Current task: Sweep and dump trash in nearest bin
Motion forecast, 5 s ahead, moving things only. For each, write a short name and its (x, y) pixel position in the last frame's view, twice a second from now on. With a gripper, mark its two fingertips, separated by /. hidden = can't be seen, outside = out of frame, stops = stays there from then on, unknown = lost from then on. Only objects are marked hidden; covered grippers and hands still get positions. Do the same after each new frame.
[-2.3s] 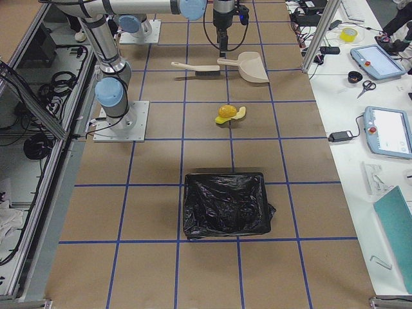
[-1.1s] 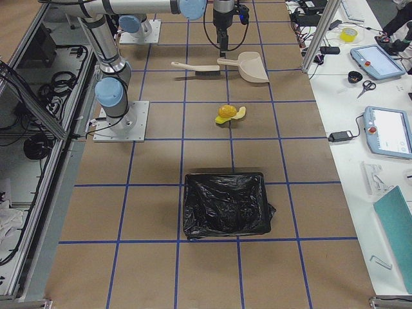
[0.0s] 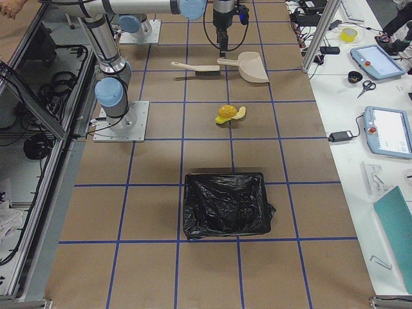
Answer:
beige hand brush: (200, 69) (200, 69) (200, 69) (200, 69) (200, 69) (200, 69) (200, 69) (200, 70) (200, 70) (199, 67) (204, 62)
robot's left gripper: outside outside (206, 6)/(202, 13) (196, 31)/(192, 39) (187, 47)/(184, 56) (183, 56)/(181, 65) (180, 62)/(178, 70) (179, 66)/(178, 70) (179, 65)/(178, 68) (179, 63)/(178, 66) (179, 58)/(179, 61)
robot's right gripper: (219, 44)/(222, 57) (219, 44)/(222, 57) (220, 45)/(222, 57) (235, 49)/(238, 62) (247, 54)/(250, 66) (240, 55)/(243, 65) (233, 55)/(237, 65) (230, 59)/(233, 68) stops

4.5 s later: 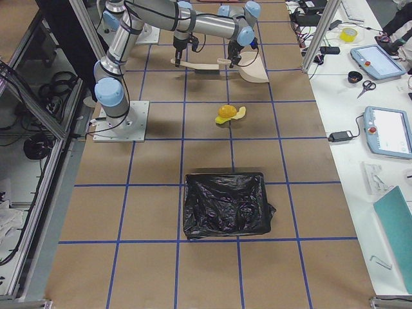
beige dustpan: (250, 67) (250, 74) (251, 81) (251, 89) (240, 111) (235, 125) (234, 134) (233, 139) stops
beige hand brush: (199, 67) (204, 61) (209, 55) (214, 50) hidden hidden hidden (216, 92) (218, 100) (220, 104) (222, 107)
robot's left gripper: (179, 63)/(178, 66) (179, 58)/(179, 61) (183, 53)/(183, 56) (193, 53)/(194, 56) (198, 64)/(200, 66) (199, 75)/(201, 78) (200, 83)/(203, 86) (200, 91)/(202, 93) (200, 98)/(203, 100) (197, 104)/(199, 107) (199, 108)/(201, 111)
robot's right gripper: (228, 63)/(230, 67) (230, 62)/(231, 65) (232, 67)/(235, 70) (230, 83)/(234, 87) (222, 114)/(228, 118) (229, 146)/(236, 148) (232, 152)/(240, 152) stops

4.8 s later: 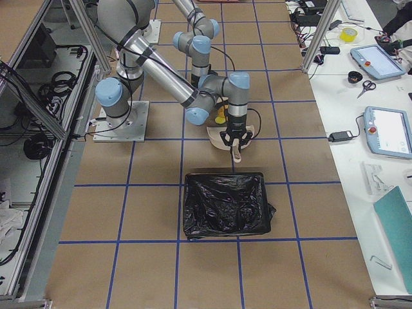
beige hand brush: (221, 106) (222, 109) (222, 113) (223, 114) (222, 110) (222, 105) (222, 102) (224, 103) (226, 105) (228, 107) (231, 110)
robot's left gripper: (197, 106)/(199, 109) (204, 111)/(205, 114) (205, 114)/(206, 117) (200, 117)/(201, 120) (197, 113)/(198, 116) (201, 106)/(202, 109) (202, 106)/(204, 109) (205, 110)/(207, 112) (206, 112)/(209, 114) (206, 113)/(209, 116) (210, 114)/(212, 117)

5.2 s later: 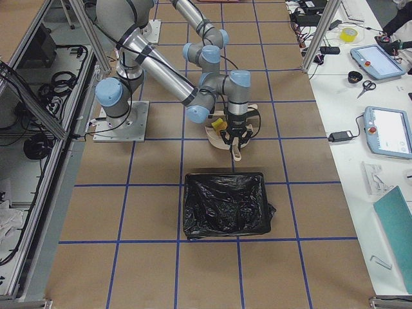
beige dustpan: (229, 138) (229, 138) (229, 138) (229, 137) (229, 137) (230, 137) (231, 136) (234, 136) (238, 137) (242, 138) (237, 163)
beige hand brush: (233, 112) (230, 115) (227, 118) (226, 111) (225, 104) (223, 98) (217, 94) (218, 87) (220, 79) (223, 71) (219, 66)
orange bread roll: hidden hidden (216, 130) (216, 130) (216, 130) (216, 129) (217, 126) (219, 126) (223, 127) (226, 127) (219, 153)
yellow sponge piece: (218, 124) (216, 123) (214, 123) (213, 123) (213, 122) (214, 121) (215, 118) (218, 118) (222, 120) (225, 121) (218, 146)
pale curved croissant: hidden hidden hidden hidden hidden hidden hidden hidden hidden (250, 132) (246, 160)
robot's left gripper: (210, 115)/(211, 118) (205, 117)/(204, 120) (203, 116)/(202, 119) (204, 111)/(204, 113) (203, 104)/(204, 106) (198, 100)/(200, 102) (192, 104)/(195, 107) (187, 105)/(190, 107) (190, 96)/(192, 99) (200, 74)/(201, 77) (199, 61)/(199, 64)
robot's right gripper: (231, 152)/(238, 152) (231, 152)/(238, 152) (231, 152)/(238, 152) (231, 152)/(238, 152) (231, 152)/(238, 152) (231, 152)/(238, 152) (231, 152)/(238, 151) (234, 153)/(241, 153) (234, 156)/(242, 157) (232, 163)/(240, 164) (224, 184)/(232, 186)

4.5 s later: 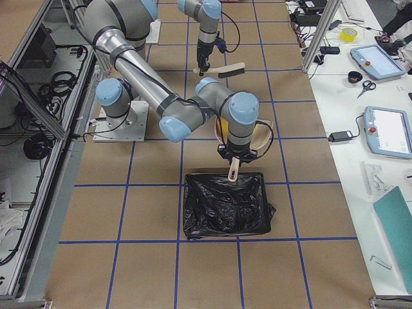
beige dustpan: (242, 138) (237, 164) (232, 191) (226, 203) (220, 202) (216, 200) (226, 193) (236, 184) (248, 164) (261, 144) (272, 127)
beige hand brush: (223, 70) (219, 65) (214, 61) (210, 59) (206, 60) (203, 61) (202, 61) (201, 61) (201, 62) stops
orange bread roll: (227, 127) (218, 155) (210, 182) (208, 192) (212, 188) (216, 185) (215, 188) (214, 191) stops
yellow sponge piece: (225, 121) (217, 148) (210, 175) hidden hidden hidden hidden (220, 209) stops
pale curved croissant: (250, 132) (246, 162) (242, 192) hidden hidden hidden hidden hidden hidden (236, 193) (236, 193)
robot's left gripper: (200, 72)/(202, 76) (199, 60)/(199, 64) (191, 56)/(190, 59) (187, 54)/(187, 57) (183, 55)/(183, 58) (181, 55)/(181, 58) stops
robot's right gripper: (231, 164)/(239, 165) (223, 186)/(232, 188) (217, 225)/(226, 228) (212, 244)/(222, 247) (220, 235)/(230, 238) (215, 221)/(224, 225) (215, 219)/(225, 223) (228, 203)/(238, 206) (243, 181)/(252, 184) (250, 161)/(258, 163) (259, 137)/(266, 139)

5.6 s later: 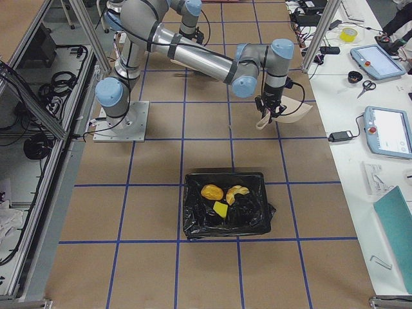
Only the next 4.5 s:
beige dustpan: (287, 109) (287, 97) (285, 92) (282, 88) stops
robot's left gripper: (182, 51)/(180, 60) (183, 54)/(180, 63) (183, 60)/(181, 64) (183, 61)/(183, 61) (184, 59)/(182, 64) (185, 58)/(181, 66) (183, 62)/(182, 64) (184, 59)/(183, 62) stops
robot's right gripper: (263, 121)/(269, 124) (261, 106)/(266, 109) (257, 92)/(260, 96) stops

